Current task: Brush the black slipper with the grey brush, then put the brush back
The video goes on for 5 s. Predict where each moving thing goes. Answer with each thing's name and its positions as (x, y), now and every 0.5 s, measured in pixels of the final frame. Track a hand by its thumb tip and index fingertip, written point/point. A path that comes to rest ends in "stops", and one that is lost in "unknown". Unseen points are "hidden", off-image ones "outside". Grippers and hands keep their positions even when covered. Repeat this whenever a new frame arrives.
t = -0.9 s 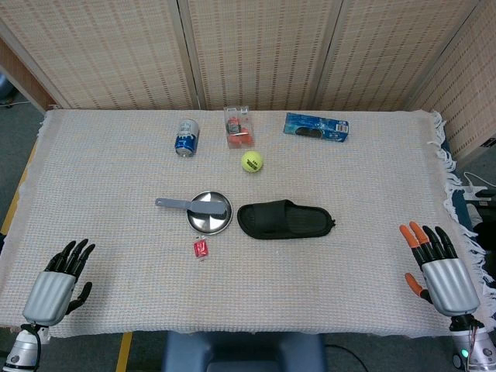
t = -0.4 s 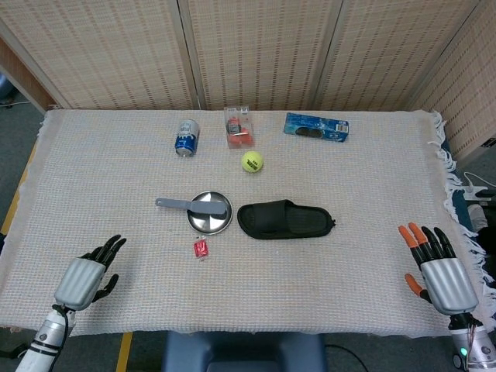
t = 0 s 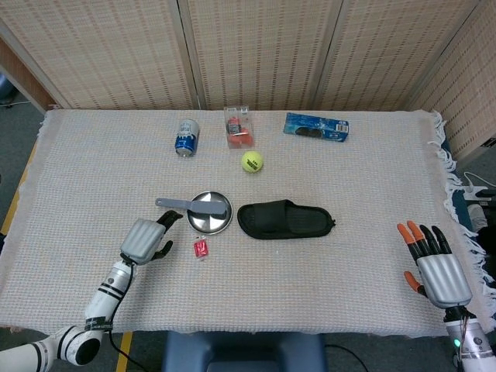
grey brush: (191, 205) (191, 205) (191, 205) (191, 205) (190, 206) (189, 206) (192, 205) (197, 206) (210, 209) (227, 214) (231, 213)
left hand: (171, 242)/(182, 216) (191, 223)/(200, 198) (198, 220)/(208, 195) (197, 218)/(205, 198) (196, 218)/(204, 197) (196, 217)/(204, 196) (199, 216)/(208, 195) (204, 217)/(212, 196) (216, 220)/(225, 199) (233, 225)/(243, 206) (237, 225)/(247, 205)
right hand: (406, 273)/(399, 225) (409, 272)/(402, 225) (409, 271)/(402, 224) (408, 272)/(401, 225) (405, 273)/(396, 226) (388, 269)/(375, 224) (351, 254)/(331, 219) (331, 246)/(310, 220) (327, 248)/(306, 222) stops

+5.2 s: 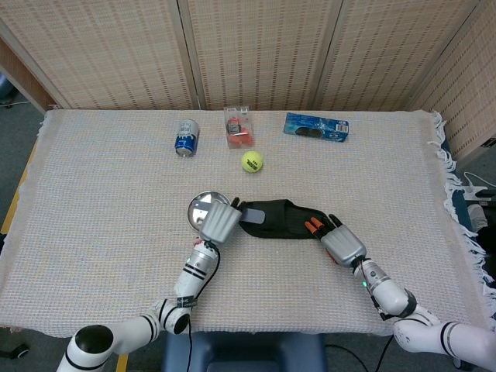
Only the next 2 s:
grey brush: (229, 212) (233, 213) (231, 211) (219, 210) (202, 210)
left hand: (235, 222)/(245, 202) (239, 224)/(249, 205) (237, 223)/(248, 203) (225, 221)/(235, 202) (211, 223)/(218, 202)
right hand: (326, 249)/(305, 222) (328, 249)/(306, 224) (328, 249)/(307, 224) (330, 244)/(309, 213) (339, 237)/(320, 195)

